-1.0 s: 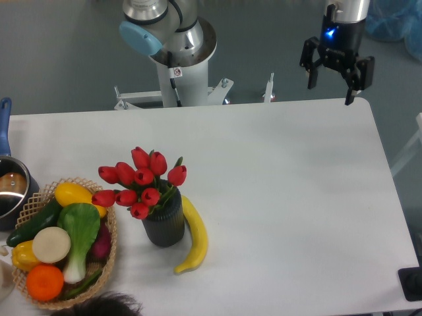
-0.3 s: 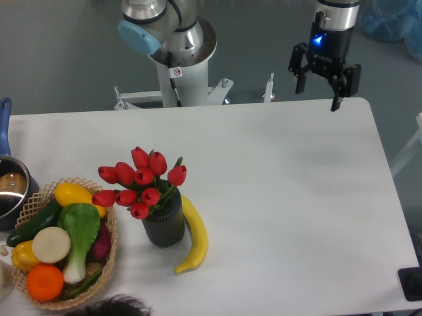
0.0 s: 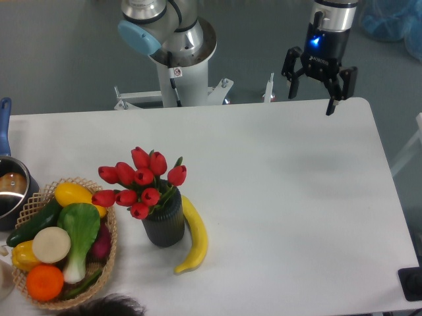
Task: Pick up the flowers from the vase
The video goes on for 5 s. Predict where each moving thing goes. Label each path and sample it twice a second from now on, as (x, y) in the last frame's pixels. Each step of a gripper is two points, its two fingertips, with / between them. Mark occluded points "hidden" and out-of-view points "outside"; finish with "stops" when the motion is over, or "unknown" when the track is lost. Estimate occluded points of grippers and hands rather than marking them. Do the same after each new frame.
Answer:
gripper: (326, 113)/(291, 98) (304, 126)/(268, 111) (260, 146)/(226, 125) (212, 171)/(184, 145) (186, 191)/(161, 162) (179, 194)/(154, 163) (175, 196)/(150, 165) (173, 201)/(148, 170) (173, 207)/(148, 175) (166, 208)/(143, 176) (156, 206)/(137, 179)

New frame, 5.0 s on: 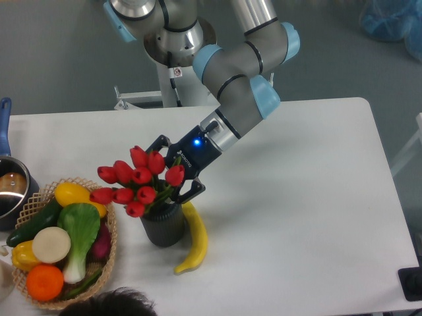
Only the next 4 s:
red tulip bouquet: (140, 186) (137, 182) (138, 182) (141, 179) (134, 164) (124, 145) (114, 125) (118, 106) (160, 103)
gripper: (156, 206)/(137, 179) (151, 203)/(139, 185) (152, 201)/(142, 187) (155, 202)/(144, 187) (156, 192)/(144, 177) (144, 172)/(130, 157) (130, 146)/(115, 130) (127, 130)/(111, 114) (196, 128)/(178, 114)

